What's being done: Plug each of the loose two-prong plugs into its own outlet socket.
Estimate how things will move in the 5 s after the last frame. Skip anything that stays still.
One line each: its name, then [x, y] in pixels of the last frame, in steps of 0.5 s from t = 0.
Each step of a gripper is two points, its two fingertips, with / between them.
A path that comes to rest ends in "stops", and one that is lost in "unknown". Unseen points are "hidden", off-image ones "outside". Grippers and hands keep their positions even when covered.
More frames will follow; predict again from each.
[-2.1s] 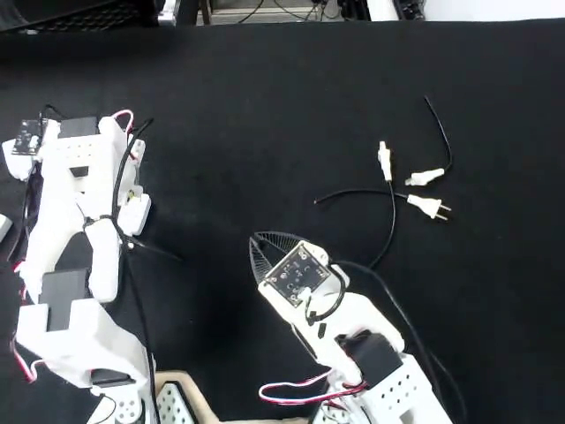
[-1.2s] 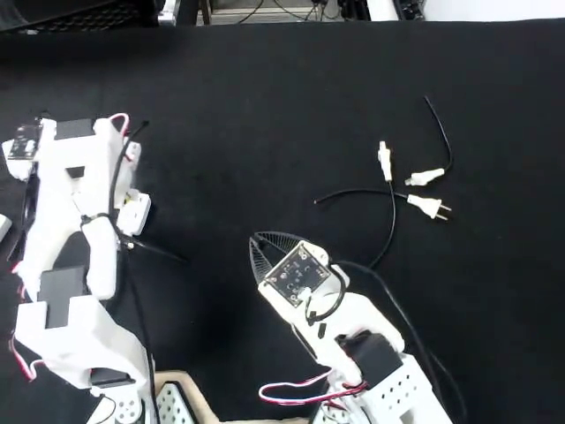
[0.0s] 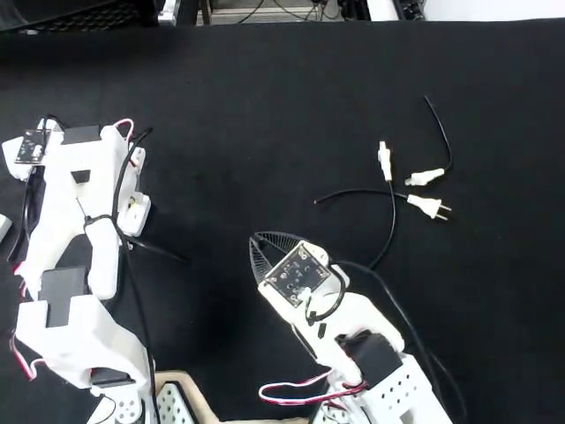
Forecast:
left gripper: [119, 197]/[132, 205] [118, 199]/[132, 207] [115, 200]/[131, 210] [113, 200]/[130, 212] [65, 183]/[85, 186] [7, 161]/[28, 152] [4, 220]/[27, 212] [2, 256]/[26, 248] stops
right gripper: [251, 237]/[256, 233] [251, 237]/[256, 233] [251, 237]/[256, 233] [251, 237]/[256, 233] [250, 235]/[263, 224] [250, 232]/[272, 212] [234, 221]/[258, 199] [201, 213]/[225, 191] [142, 208]/[166, 188] [121, 204]/[149, 184] [117, 196]/[153, 186]

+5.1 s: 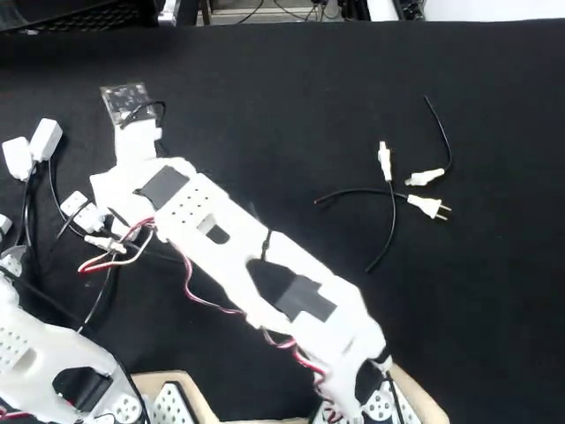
white outlet socket: [129, 218] [129, 218] [129, 218] [129, 218] hidden [129, 217] [130, 215] [161, 167] [200, 108] [224, 98] [241, 101]
white two-prong plug: hidden hidden hidden hidden hidden hidden hidden hidden [212, 76] [229, 77] [245, 78]
right gripper: [117, 194]/[154, 186] [115, 208]/[154, 209] [113, 211]/[151, 214] [112, 214]/[148, 218] [114, 215]/[144, 220] [116, 213]/[143, 220] [118, 211]/[144, 219] [150, 162]/[175, 172] [190, 102]/[213, 115] [214, 92]/[237, 106] [231, 95]/[254, 109]

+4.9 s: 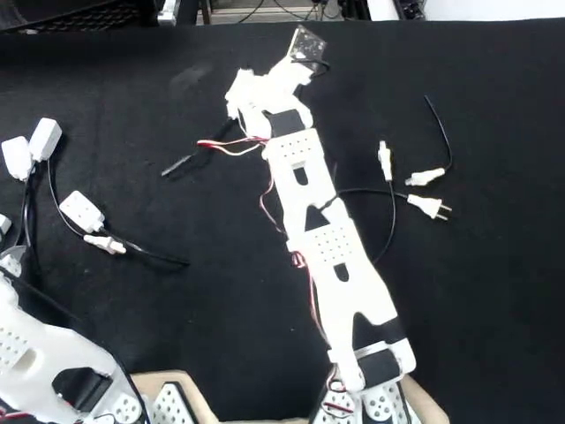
left gripper: [2, 255]/[26, 246] [2, 255]/[26, 246] [1, 253]/[24, 244] [2, 249]/[25, 240] [11, 243]/[44, 232] [22, 229]/[61, 221] [36, 199]/[88, 195] [49, 169]/[115, 169] [55, 170]/[121, 169] [57, 192]/[111, 190] [66, 215]/[99, 224]
right gripper: [230, 95]/[253, 109] [227, 93]/[254, 108] [218, 84]/[250, 95] [275, 67]/[308, 70] [349, 88]/[376, 87] [360, 164]/[379, 162] [351, 190]/[366, 188] [343, 215]/[353, 213] [334, 226]/[343, 224] [328, 228]/[335, 225] [328, 228]/[335, 225]

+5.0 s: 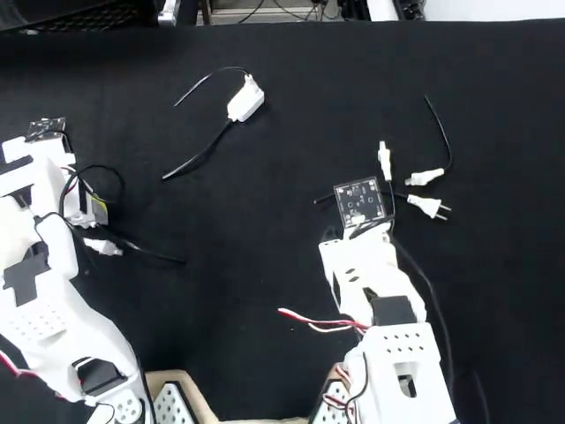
white outlet socket: [78, 209] [106, 188] [154, 174] [213, 230] [238, 258] [248, 254] [264, 245] stops
left gripper: [66, 215]/[99, 224] [93, 189]/[120, 202] [139, 168]/[159, 186] [200, 219]/[218, 240] [226, 245]/[246, 266] [235, 238]/[256, 256] [224, 205]/[249, 220] [159, 155]/[194, 168] [64, 208]/[110, 221] [75, 252]/[112, 258] [86, 264]/[104, 261]

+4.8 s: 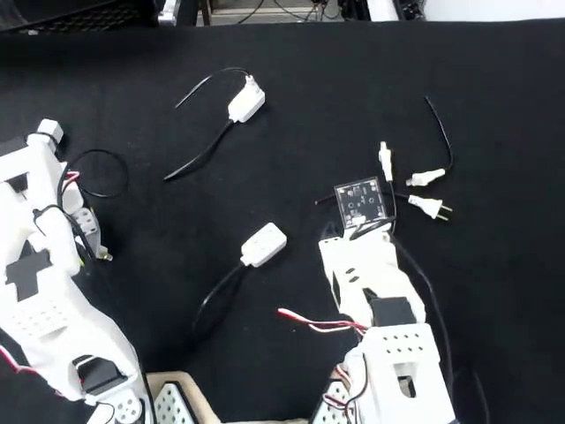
left gripper: [80, 260]/[101, 257] [95, 269]/[109, 267] [90, 236]/[105, 237] [84, 203]/[100, 208] [64, 211]/[74, 223] [66, 220]/[75, 242] [73, 231]/[82, 262] [81, 237]/[89, 276] [86, 238]/[94, 275] [88, 237]/[94, 265] [93, 238]/[101, 267]

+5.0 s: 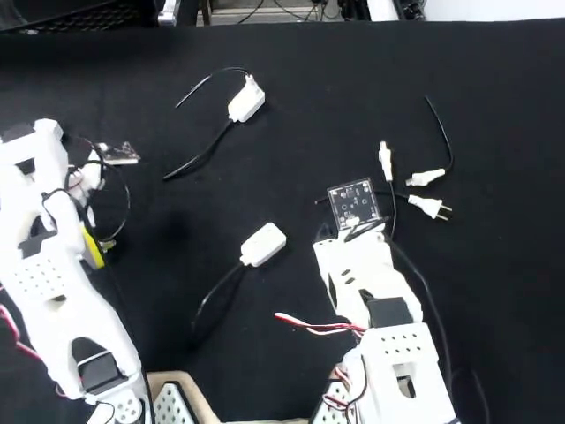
white two-prong plug: [96, 246] [98, 246] [107, 227] [177, 175] hidden hidden hidden hidden [262, 231] [260, 237] [257, 246]
left gripper: [93, 238]/[101, 267] [95, 238]/[103, 264] [103, 220]/[108, 241] [177, 168]/[179, 184] [205, 141]/[215, 152] [215, 193]/[227, 207] [243, 193]/[256, 206] [267, 219]/[280, 236] [267, 214]/[278, 231] [265, 220]/[276, 237] [264, 230]/[273, 247]
right gripper: [321, 225]/[328, 223] [321, 225]/[328, 223] [321, 225]/[328, 223] [321, 225]/[328, 223] [321, 225]/[328, 223] [321, 225]/[328, 223] [325, 193]/[332, 191] [328, 169]/[335, 167] [300, 187]/[306, 184] [261, 216]/[267, 212] [269, 206]/[276, 202]

